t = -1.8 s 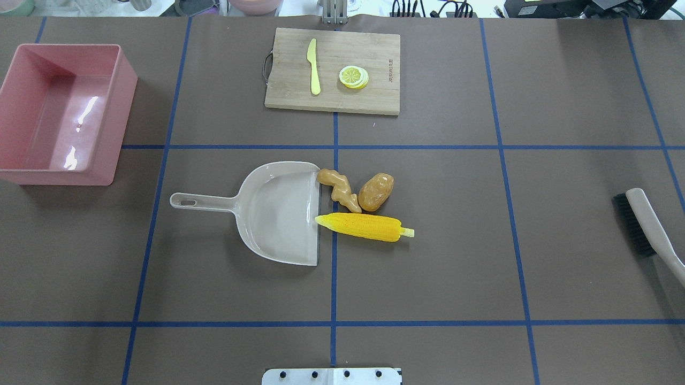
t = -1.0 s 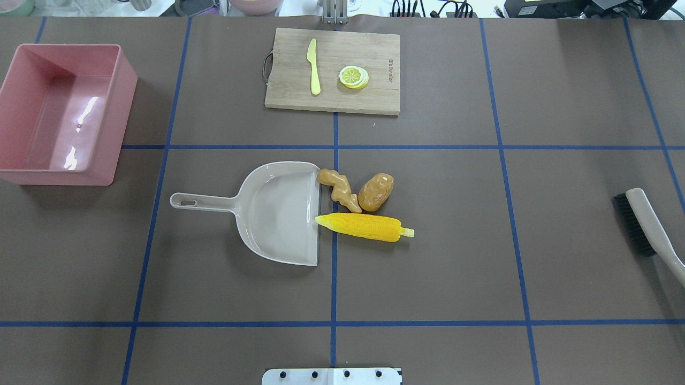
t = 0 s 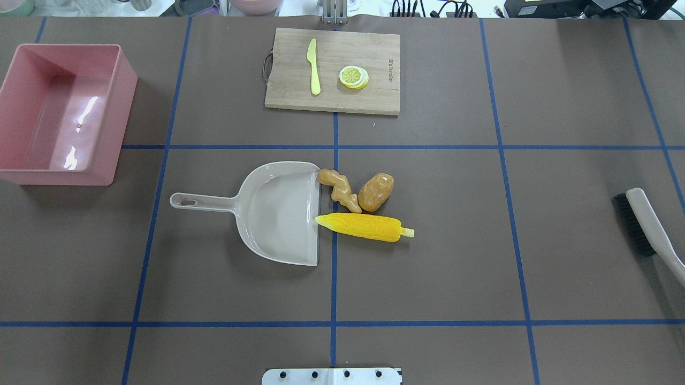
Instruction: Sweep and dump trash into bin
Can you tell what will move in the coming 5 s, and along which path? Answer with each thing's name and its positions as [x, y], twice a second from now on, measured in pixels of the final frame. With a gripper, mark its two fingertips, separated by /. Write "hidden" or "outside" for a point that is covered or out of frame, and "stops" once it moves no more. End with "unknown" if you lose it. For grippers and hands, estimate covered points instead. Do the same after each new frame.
robot's left gripper: outside outside outside outside/[7, 131] [61, 95]/[86, 125] [116, 102]/[134, 136] [175, 114]/[186, 153] [184, 120]/[189, 162] [172, 132]/[171, 176] [181, 165]/[175, 208] [210, 187]/[206, 229]
robot's right gripper: outside outside outside outside outside outside outside outside outside [680, 282]/outside [668, 291]/outside

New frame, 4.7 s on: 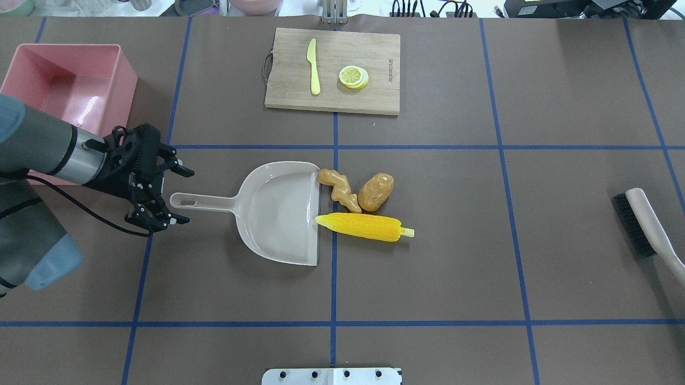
hand brush with black bristles: [653, 235] [653, 235] [653, 235] [649, 234] [637, 233] [560, 240] [482, 250] [430, 248] [400, 247] [369, 247] [339, 246]
yellow corn cob: [364, 227] [364, 227] [364, 227] [364, 227] [364, 227] [364, 227] [364, 227] [361, 226] [340, 221] [319, 216] [299, 210]
brown potato: [376, 191] [376, 191] [376, 191] [376, 191] [376, 191] [376, 191] [376, 191] [374, 191] [360, 189] [346, 187] [332, 185]
tan ginger root: [340, 189] [340, 189] [340, 189] [340, 189] [340, 189] [340, 189] [340, 189] [339, 189] [331, 183] [322, 178] [314, 173]
robot's left gripper: [194, 178]/[189, 221] [213, 188]/[211, 230] [221, 183]/[223, 222] [217, 184]/[218, 222] [218, 187]/[218, 224] [222, 195]/[222, 231] [225, 198]/[225, 232] [232, 197]/[233, 231] stops
robot's right gripper: [674, 286]/outside [662, 292]/outside [655, 291]/[677, 285] [657, 288]/[666, 285] [623, 289]/[633, 286] [540, 297]/[550, 296] [469, 302]/[480, 301] [425, 295]/[437, 295] [388, 287]/[400, 287] [356, 286]/[368, 287] [329, 293]/[342, 295]

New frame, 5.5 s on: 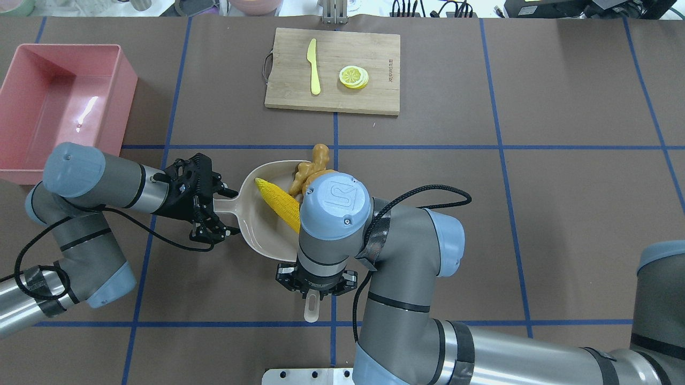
hand brush with black bristles: [317, 246] [334, 251] [366, 247] [363, 218] [364, 197] [359, 184] [346, 186] [330, 202] [314, 212] [309, 214] [314, 212]
yellow corn cob: [289, 211] [285, 218] stops
brown potato: [321, 186] [324, 190] [325, 190] [325, 190] [325, 190] [325, 190] [317, 194] [304, 202] [296, 207] stops
tan ginger root: [310, 169] [310, 172] [310, 172] [310, 172] [310, 172] [310, 173] [303, 177] [291, 184] [283, 182] stops
robot's right gripper: [305, 296]/[319, 297] [323, 307]/[337, 308] [360, 303]/[374, 303] [366, 274]/[378, 270] [377, 236]/[388, 232] [366, 221]/[377, 217] [356, 238]/[366, 234] [338, 252]/[349, 247] [322, 265]/[334, 260] [316, 268]/[328, 264] [331, 256]/[343, 252]

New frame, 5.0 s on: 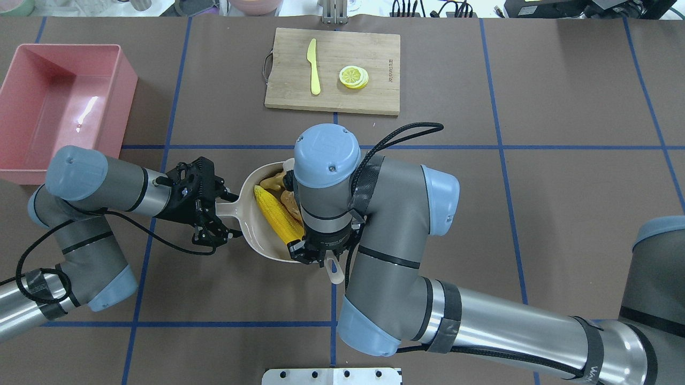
beige dustpan: [271, 211] [273, 211] [276, 212] [278, 212] [279, 211] [284, 195] [280, 161] [273, 122] [266, 98] [252, 63] [245, 54]
hand brush with black bristles: [308, 214] [384, 187] [484, 161] [581, 173] [649, 184] [663, 193] [660, 199] [653, 204] [649, 210] [650, 214] [650, 217]
yellow corn cob: [281, 222] [285, 223] [289, 224] [292, 224] [294, 223] [300, 206] [298, 171] [294, 129] [287, 107] [274, 68] [268, 57]
brown potato: [298, 206] [302, 204] [305, 204] [307, 203] [309, 202] [314, 184] [310, 145] [302, 100] [292, 75] [274, 32] [267, 21]
tan ginger root: [284, 180] [292, 179] [293, 179] [295, 178] [297, 177] [299, 159] [290, 120] [278, 76] [265, 54] [242, 17] [232, 10]
robot's left gripper: [238, 201]/[239, 233] [238, 201]/[239, 233] [239, 207]/[240, 228] [241, 211]/[241, 225] [241, 211]/[242, 225] [244, 203]/[246, 218] [242, 174]/[247, 188] [235, 137]/[242, 152] [227, 121]/[236, 135] [218, 93]/[229, 107] [208, 77]/[220, 91]
robot's right gripper: [328, 258]/[340, 253] [391, 241]/[404, 237] [486, 216]/[499, 213] [578, 226]/[591, 224] [650, 240]/[664, 240] [662, 249]/[674, 249] [661, 253]/[672, 252] [652, 257]/[663, 256] [651, 263]/[662, 262] stops

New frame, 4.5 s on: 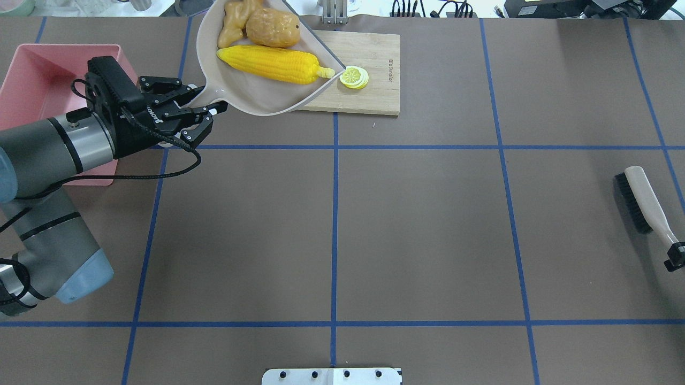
beige dustpan: [250, 60] [244, 54] [238, 47] [227, 38] [196, 23] [144, 31] [69, 60] [52, 88] [54, 88] [48, 82] [35, 69]
yellow corn cob: [273, 64] [267, 56] [261, 49] [249, 37] [211, 18] [153, 24] [70, 43] [48, 98] [44, 109] [41, 117] [38, 119]
brown potato: [273, 28] [266, 20] [259, 13] [243, 6] [195, 1] [131, 9] [63, 32] [86, 92] [94, 87] [99, 83] [100, 83]
tan ginger root: [240, 14] [231, 10] [223, 5] [208, 3] [171, 7] [117, 28] [49, 38] hidden hidden hidden [89, 123]
robot's left gripper: [216, 91]/[228, 105] [208, 77]/[220, 91] [207, 77]/[219, 90] [200, 70]/[213, 83] [176, 71]/[189, 76] [112, 90]/[123, 89] [50, 114]/[53, 105] [55, 123]/[49, 107] [57, 122]/[49, 105] [56, 120]/[48, 103] [35, 98]/[25, 81]
robot's right gripper: [652, 265]/[662, 264] [649, 265]/[668, 263] [643, 261]/[679, 258] [676, 240]/outside outside outside stops

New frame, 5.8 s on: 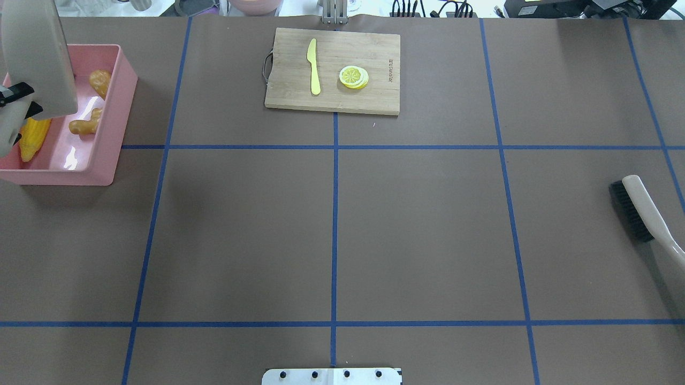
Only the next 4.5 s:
beige dustpan: [32, 64] [63, 52] [83, 46] [103, 64] [130, 81] [176, 125] [230, 180] [262, 203] [271, 203] [276, 203]
robot's left gripper: [40, 101]/[35, 87] [53, 95]/[57, 89] [59, 93]/[70, 98] [67, 84]/[81, 101] [83, 85]/[94, 103] [132, 127]/[137, 144] [195, 181]/[195, 196] [229, 196]/[228, 210] [237, 196]/[236, 210] [242, 193]/[240, 207]

